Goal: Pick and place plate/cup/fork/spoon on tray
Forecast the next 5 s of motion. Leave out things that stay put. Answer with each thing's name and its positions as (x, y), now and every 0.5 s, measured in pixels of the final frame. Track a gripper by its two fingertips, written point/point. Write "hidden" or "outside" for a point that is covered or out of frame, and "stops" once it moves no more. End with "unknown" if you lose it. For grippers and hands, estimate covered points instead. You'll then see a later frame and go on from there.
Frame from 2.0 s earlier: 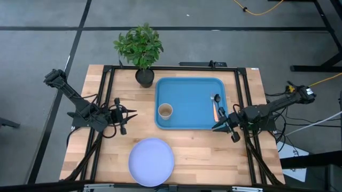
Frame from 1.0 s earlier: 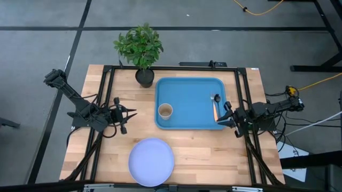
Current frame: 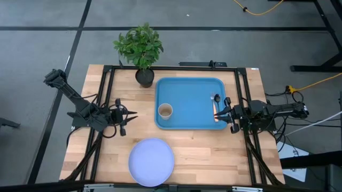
lavender plate: (151, 162) (151, 162) (151, 162) (151, 162) (151, 162) (151, 162) (151, 162) (151, 162) (151, 162) (155, 162) (167, 156)
robot's left gripper: (138, 113)/(138, 116) (138, 111)/(139, 114) (143, 122)/(143, 125) (152, 131)/(153, 134) (143, 141)/(144, 143) (141, 144)/(142, 146) (138, 141)/(139, 143) (141, 141)/(142, 143) (141, 141)/(142, 143) (142, 143)/(142, 143) (154, 138)/(154, 138)

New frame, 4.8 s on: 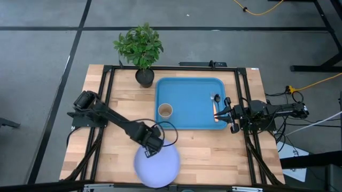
lavender plate: (157, 163) (182, 146) (197, 92) (195, 88) (192, 98) stops
robot's left gripper: (149, 141)/(149, 142) (170, 124)/(170, 124) (181, 73)/(181, 73) (184, 70)/(184, 70) (185, 79)/(185, 79) (184, 82)/(184, 83) (184, 80)/(185, 81) (184, 88)/(185, 90) (156, 107)/(157, 109) (144, 109)/(144, 111) (141, 108)/(141, 110)

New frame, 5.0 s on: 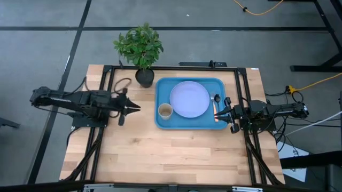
robot's right gripper: (215, 118)/(215, 115) (215, 118)/(215, 115) (215, 118)/(215, 115) (215, 118)/(215, 115) (215, 118)/(215, 115) (215, 118)/(215, 115) (215, 118)/(215, 115) (223, 111)/(222, 109) (207, 108)/(207, 106) (194, 116)/(194, 114) (192, 114)/(192, 112)

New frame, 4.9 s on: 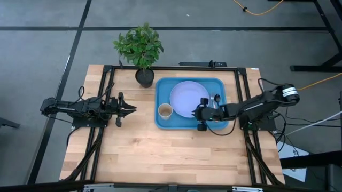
robot's right gripper: (191, 114)/(192, 112) (192, 116)/(192, 114) (194, 118)/(195, 116) (191, 118)/(192, 116) (183, 111)/(184, 109) (198, 109)/(198, 107) (203, 106)/(204, 105) (206, 105)/(206, 103) (205, 102)/(205, 100) (197, 109)/(197, 107) (205, 115)/(205, 113)

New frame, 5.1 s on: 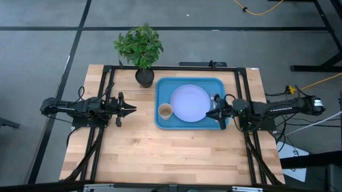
robot's right gripper: (206, 116)/(206, 114) (209, 113)/(209, 111) (213, 111)/(213, 109) stops

